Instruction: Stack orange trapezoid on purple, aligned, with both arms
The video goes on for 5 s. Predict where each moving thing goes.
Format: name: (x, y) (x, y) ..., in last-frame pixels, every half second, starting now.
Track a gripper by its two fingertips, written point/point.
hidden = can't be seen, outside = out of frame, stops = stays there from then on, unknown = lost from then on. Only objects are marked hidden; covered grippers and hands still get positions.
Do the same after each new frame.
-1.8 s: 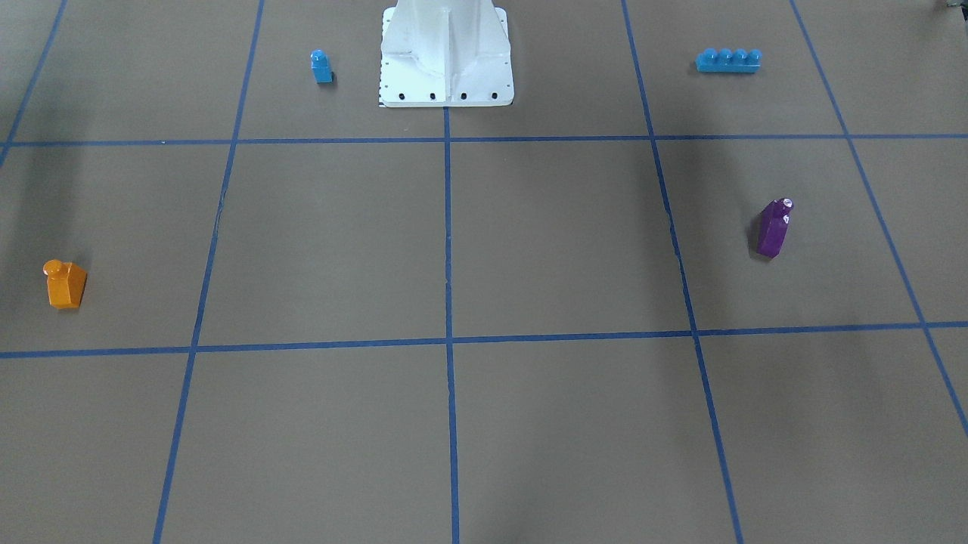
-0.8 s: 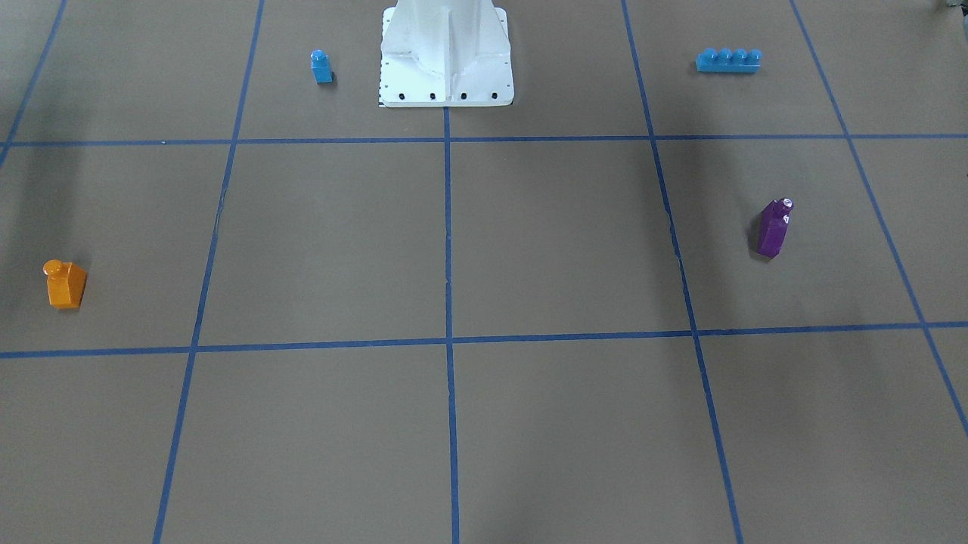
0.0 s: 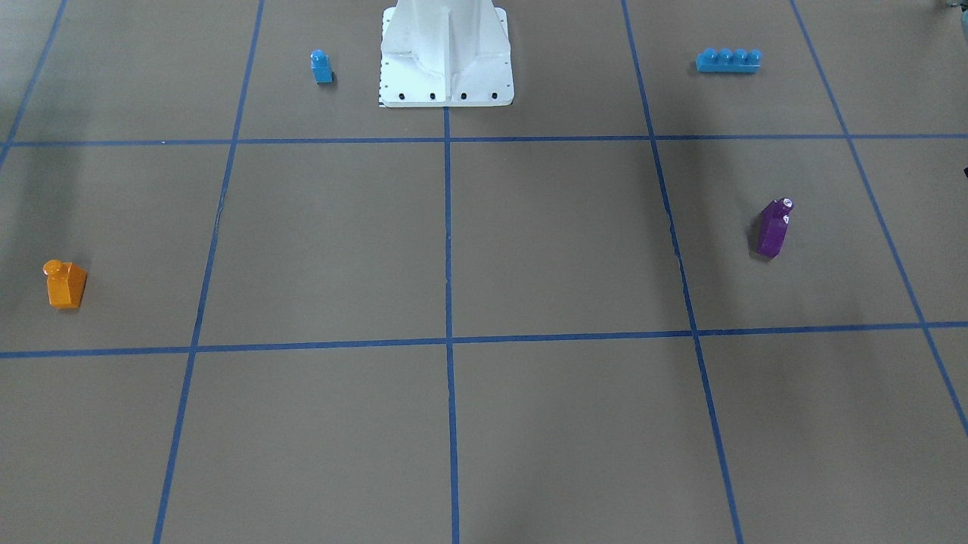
purple trapezoid block: (774, 228) (774, 228) (774, 228) (774, 228) (774, 228) (773, 228) (747, 238) (693, 243) (593, 242) (493, 241) (453, 241)
robot's left gripper: outside outside/(959, 176) (934, 204)/(881, 194) (845, 219)/(794, 206) (813, 221)/(764, 207) (802, 221)/(760, 209) (769, 226)/(752, 222) (692, 229)/(674, 225) (540, 216)/(522, 214) (470, 225)/(452, 223) (457, 228)/(439, 227)

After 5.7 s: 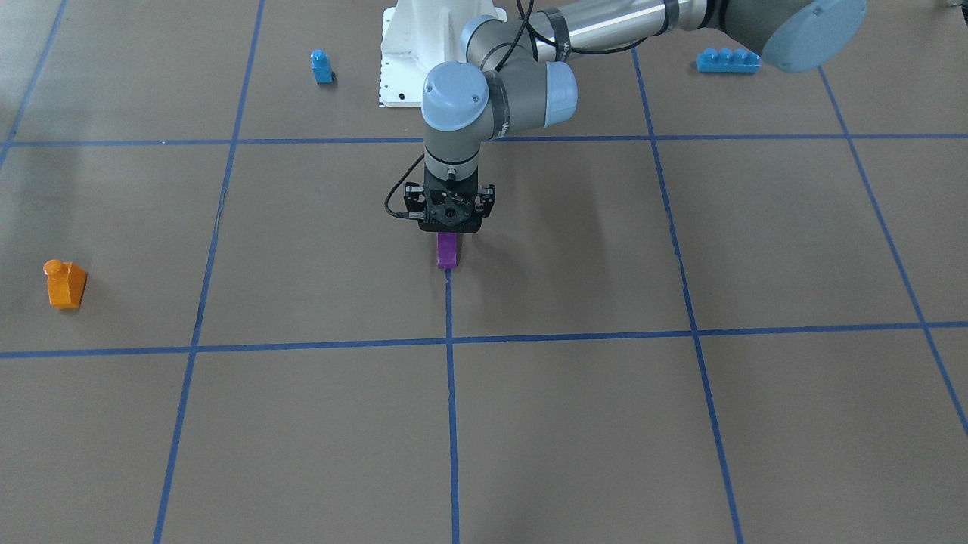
orange trapezoid block: (65, 284) (65, 284) (65, 284) (65, 284) (65, 284) (65, 284) (65, 285) (119, 276) (201, 261) (281, 244) (361, 227)
robot's left gripper: (473, 228)/(424, 226) (476, 219)/(424, 218) (476, 216)/(424, 215) (475, 214)/(422, 214) (476, 215)/(423, 214) (476, 215)/(423, 214) (477, 214)/(424, 214) (476, 212)/(423, 212) (500, 212)/(446, 211) (567, 216)/(513, 212) (653, 209)/(599, 205)
robot's right gripper: outside outside (49, 257)/outside (79, 271)/(21, 281) (88, 273)/(32, 283) (92, 277)/(39, 286) (87, 281)/(52, 287) (87, 281)/(65, 285) (183, 263)/(161, 269) (356, 224)/(336, 228) (446, 212)/(426, 215)

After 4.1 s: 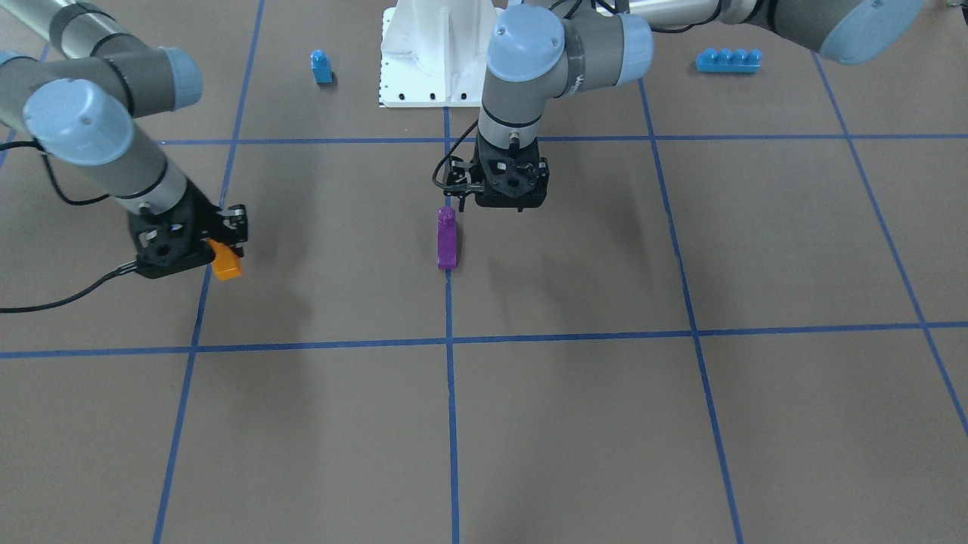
orange trapezoid block: (224, 257) (303, 239) (383, 222) (443, 209) (444, 211) (445, 212) stops
robot's left gripper: (516, 212)/(463, 211) (592, 217)/(538, 213) (664, 207)/(610, 203) (671, 206)/(616, 203) stops
robot's right gripper: (237, 254)/(215, 260) (389, 216)/(369, 219) (452, 212)/(432, 215) (453, 213)/(434, 215) (453, 215)/(433, 217) stops

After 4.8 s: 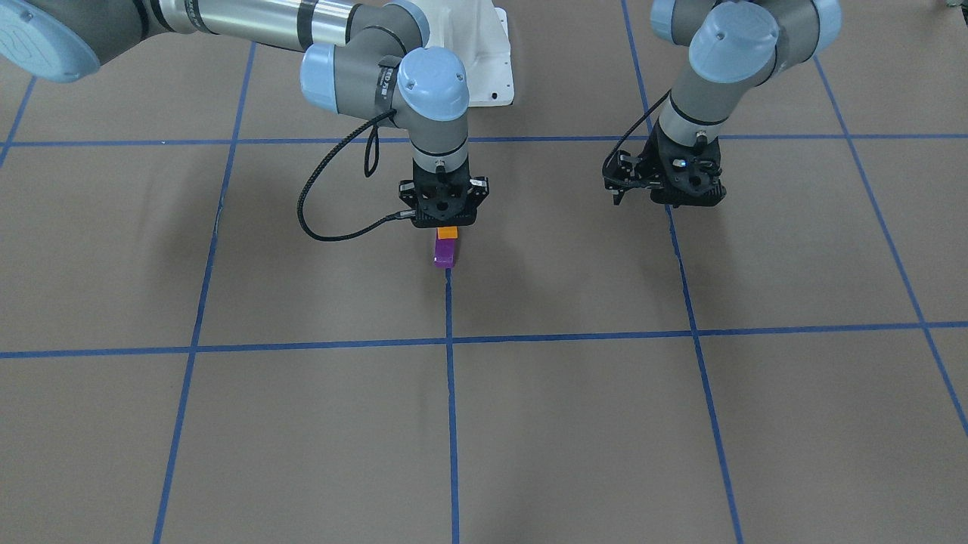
robot's left gripper: (673, 206)/(619, 203) (673, 206)/(619, 203) (673, 205)/(619, 202) (706, 195)/(652, 191) (811, 196)/(752, 188) (939, 191)/(879, 178) outside/(954, 164) outside/(959, 159) stops
robot's right gripper: (456, 222)/(437, 223) (455, 222)/(435, 223) (471, 215)/(427, 216) (410, 207)/(355, 207) (236, 216)/(177, 218) (15, 199)/outside outside stops

